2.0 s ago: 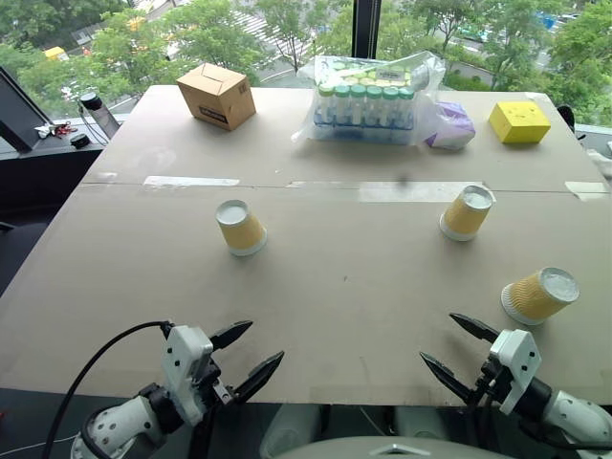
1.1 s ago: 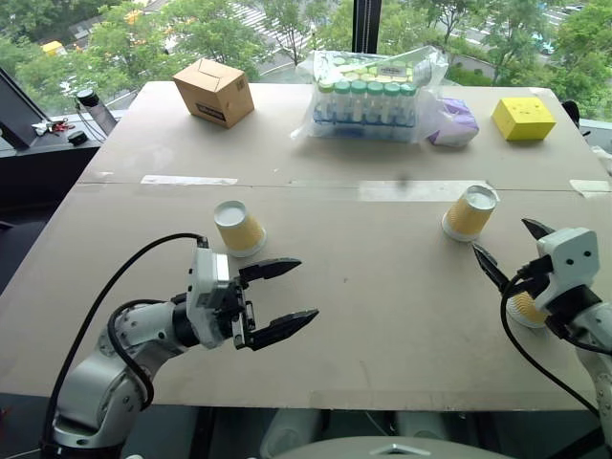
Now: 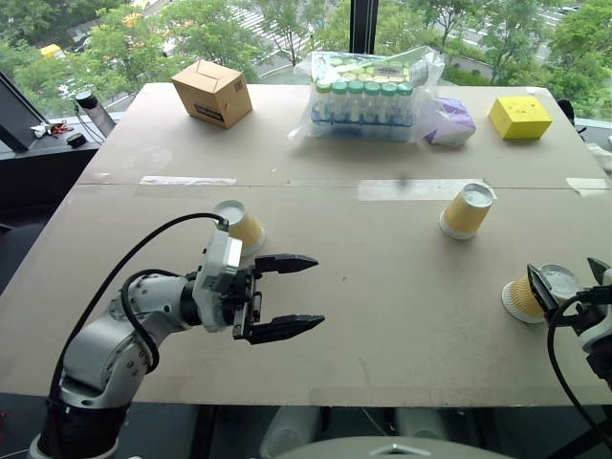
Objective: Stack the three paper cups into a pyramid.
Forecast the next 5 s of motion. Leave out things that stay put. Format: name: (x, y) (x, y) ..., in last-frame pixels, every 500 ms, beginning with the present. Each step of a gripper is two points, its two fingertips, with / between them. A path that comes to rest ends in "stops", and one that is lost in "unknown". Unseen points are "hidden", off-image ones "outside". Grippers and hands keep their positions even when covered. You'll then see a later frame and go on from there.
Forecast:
yellow paper cup: (539, 295) (541, 294) (518, 284) (420, 258) (361, 255) (345, 260) (365, 258) stops
left gripper: (319, 262)/(325, 317) (320, 258)/(326, 311) (309, 254)/(319, 305) (284, 262)/(302, 305) (264, 277)/(288, 317) (251, 284)/(277, 324) (251, 284)/(277, 324) (242, 267)/(268, 308) (218, 241)/(249, 270) (184, 206)/(220, 221) (215, 208)/(245, 224)
right gripper: (587, 258)/(528, 264) (577, 269)/(523, 274) (546, 266)/(505, 272) (436, 235)/(407, 255) (369, 227)/(346, 258) (350, 229)/(332, 262) (372, 229)/(354, 260) (370, 225)/(352, 258) (380, 215)/(362, 263) (403, 227)/(386, 284) (418, 224)/(402, 287)

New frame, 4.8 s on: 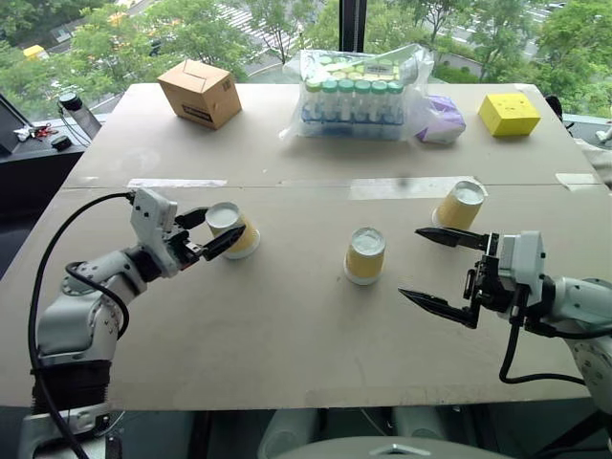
yellow paper cup: (232, 231) (234, 231) (279, 244) (316, 254) (322, 250) (331, 251) (331, 250) (328, 252) (328, 252) (324, 253) (322, 253)
left gripper: (214, 208)/(246, 226) (216, 208)/(245, 221) (264, 218)/(290, 237) (305, 228)/(326, 252) (314, 223)/(333, 250) (322, 223)/(341, 251) (323, 222)/(345, 256) (299, 229)/(319, 263) (284, 228)/(302, 274) (283, 216)/(302, 267) (279, 216)/(300, 266)
right gripper: (415, 230)/(398, 290) (424, 215)/(407, 282) (436, 212)/(417, 277) (446, 208)/(425, 272) (449, 224)/(428, 284) (449, 225)/(428, 286) (449, 228)/(428, 289) (459, 194)/(426, 240) (477, 186)/(437, 211) (485, 181)/(443, 195) (484, 182)/(444, 194)

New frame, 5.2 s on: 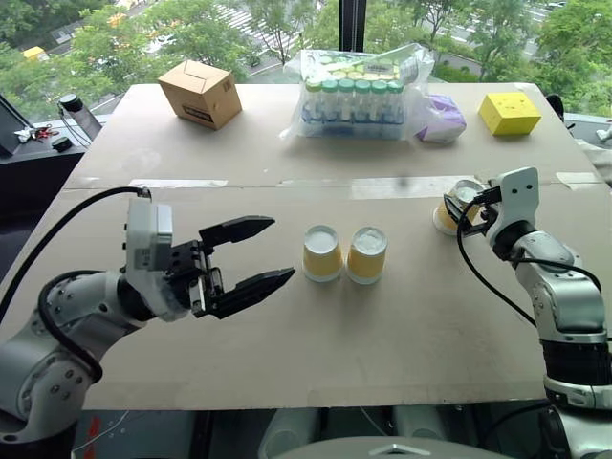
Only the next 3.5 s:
yellow paper cup: (459, 208) (457, 206) (364, 211) (351, 213) (345, 218) (339, 224) stops
left gripper: (275, 220)/(295, 270) (269, 232)/(291, 279) (232, 265)/(252, 305) (204, 246)/(222, 291) (191, 235)/(211, 274) (193, 236)/(213, 275) (211, 236)/(234, 270) (216, 264)/(244, 288)
right gripper: (483, 185)/(444, 195) (478, 186)/(447, 197) (380, 174)/(356, 210) (361, 178)/(341, 213) (353, 182)/(336, 219) (339, 182)/(328, 232) (412, 169)/(395, 218) (471, 252)/(450, 290)

